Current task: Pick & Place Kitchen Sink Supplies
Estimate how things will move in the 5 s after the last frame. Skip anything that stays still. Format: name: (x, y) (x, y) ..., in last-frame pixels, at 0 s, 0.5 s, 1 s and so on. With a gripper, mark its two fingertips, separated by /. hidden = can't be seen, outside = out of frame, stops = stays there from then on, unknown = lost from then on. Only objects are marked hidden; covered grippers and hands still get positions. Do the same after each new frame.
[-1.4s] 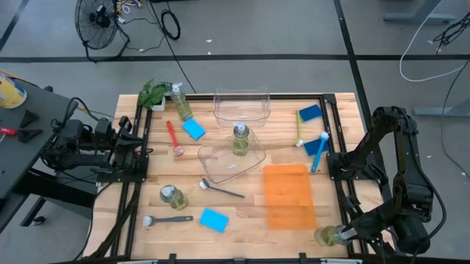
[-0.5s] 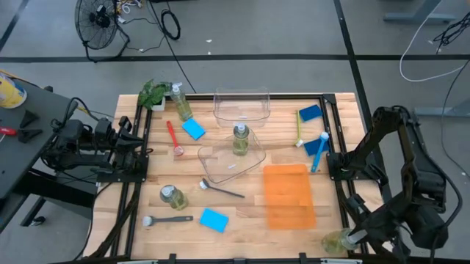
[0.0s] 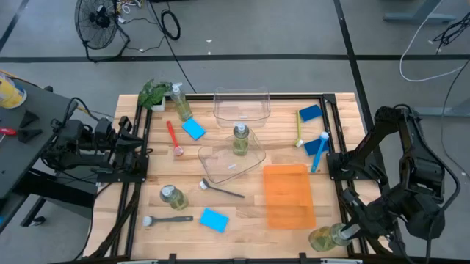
clear soap pump bottle: (333, 236) (308, 206) (284, 176) (259, 147) (255, 148) (250, 150) (248, 151) stops
robot's right gripper: (348, 238)/(344, 233) (323, 221)/(320, 217) (293, 195)/(291, 190) (267, 147)/(267, 142) (258, 133)/(258, 128) (249, 139)/(249, 135) (248, 140)/(248, 136) (248, 141)/(250, 134) (250, 145)/(251, 133) (257, 143)/(258, 131) (261, 148)/(260, 136)

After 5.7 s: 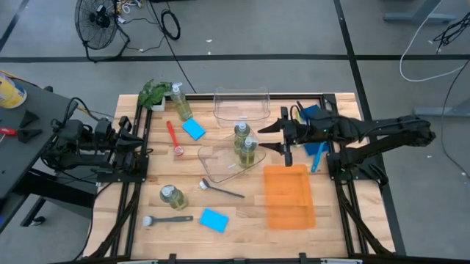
robot's right gripper: (259, 144)/(258, 132) (268, 149)/(267, 138) (280, 148)/(279, 137) (286, 152)/(286, 141) (289, 127)/(295, 120) (296, 123)/(303, 118) (298, 124)/(307, 121) (298, 130)/(306, 127) (296, 133)/(303, 130) (298, 135)/(304, 133) (298, 134)/(298, 134)

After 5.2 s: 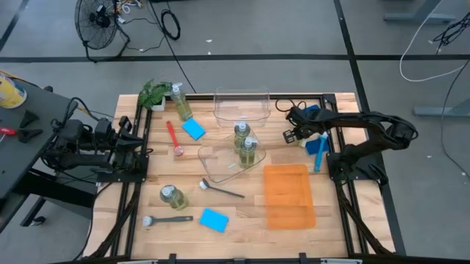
yellow-green dish brush: (300, 129) (297, 119) (289, 106) (283, 106) (288, 126) (292, 156) (291, 179) (290, 196) (289, 197) stops
robot's right gripper: (298, 134)/(298, 134) (299, 127)/(300, 127) (294, 110)/(294, 109) (291, 116)/(291, 116) (288, 125)/(288, 125) (298, 155)/(298, 155) (298, 170)/(297, 169) (294, 183)/(293, 183) (292, 188)/(292, 188) stops

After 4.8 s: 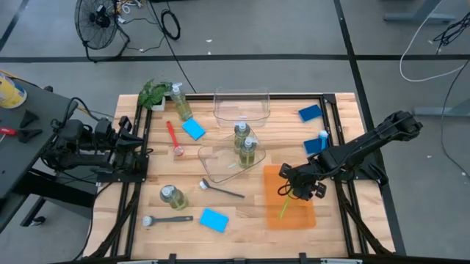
robot's right gripper: (293, 189)/(292, 188) (294, 190)/(288, 186) (291, 178)/(288, 169) (292, 149)/(295, 142) (297, 119)/(303, 115) (297, 119)/(306, 114) (299, 121)/(308, 116) (301, 120)/(309, 116) (307, 122)/(311, 120) (307, 124)/(307, 124) (304, 121)/(304, 121)

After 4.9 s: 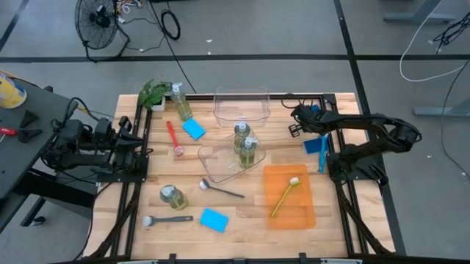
blue sponge: (310, 113) hidden hidden hidden hidden hidden hidden hidden hidden (304, 103) (292, 90)
robot's right gripper: (305, 123)/(305, 123) (298, 114)/(298, 114) (300, 112)/(301, 112) (294, 119)/(303, 114) (296, 119)/(305, 114) (298, 117)/(306, 113) (301, 117)/(308, 114) (303, 116)/(303, 116) (299, 115)/(299, 115) (300, 110)/(300, 110) (291, 98)/(291, 98)

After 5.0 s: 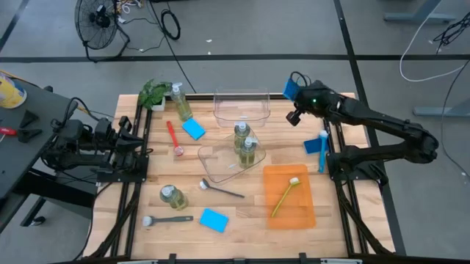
blue sponge: (292, 90) (277, 98) (261, 105) (249, 105) (247, 99) (249, 97) (250, 94) (247, 98) (239, 105) (231, 113) (231, 113)
robot's right gripper: (291, 98)/(291, 98) (277, 107)/(277, 107) (268, 110)/(268, 110) (260, 110)/(260, 110) (255, 103)/(255, 103) (257, 101)/(257, 101) (258, 98)/(258, 98) (254, 101)/(254, 100) (254, 102)/(255, 95) (264, 101)/(266, 91) (286, 117)/(289, 108)

